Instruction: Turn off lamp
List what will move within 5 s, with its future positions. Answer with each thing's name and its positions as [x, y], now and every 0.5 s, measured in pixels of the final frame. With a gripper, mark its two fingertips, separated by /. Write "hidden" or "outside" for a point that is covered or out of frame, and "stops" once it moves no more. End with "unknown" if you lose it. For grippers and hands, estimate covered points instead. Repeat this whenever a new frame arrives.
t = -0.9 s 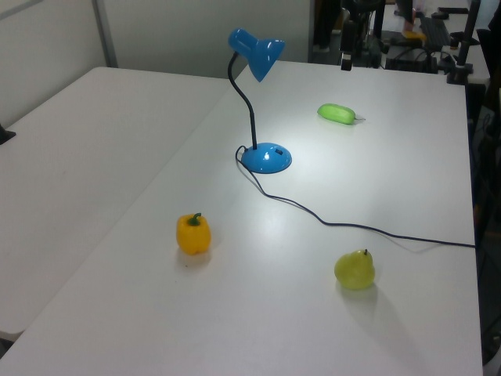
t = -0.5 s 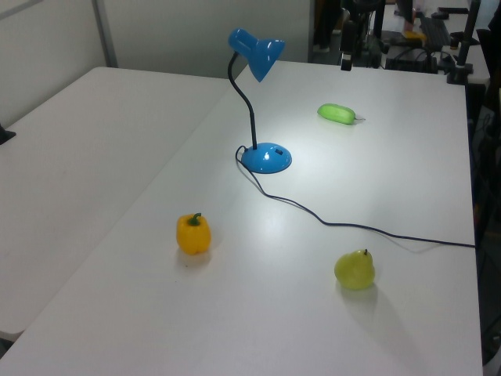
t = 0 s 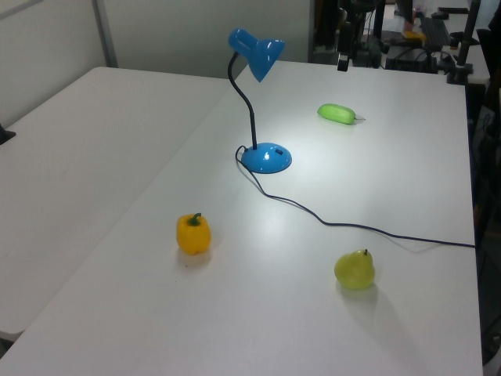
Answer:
gripper: [350, 59]/[342, 70] [346, 68]/[344, 72] [345, 71]/[344, 72] [344, 76]/[344, 76] [339, 99]/[339, 100] [336, 131]/[336, 132] [333, 154]/[333, 154] [312, 158]/[312, 159] [294, 157]/[294, 157] [286, 152]/[286, 152] [281, 148]/[281, 149]

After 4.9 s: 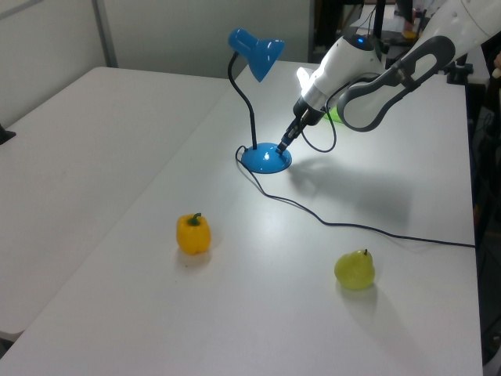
gripper: [281, 149]/[281, 149] [281, 151]/[280, 151] [280, 152]/[280, 152] [281, 152]/[280, 152] [281, 153]/[281, 153] [282, 154]/[282, 154] [308, 155]/[307, 156] [343, 128]/[334, 141] [358, 78]/[340, 91] [355, 55]/[337, 67] [350, 52]/[343, 66]

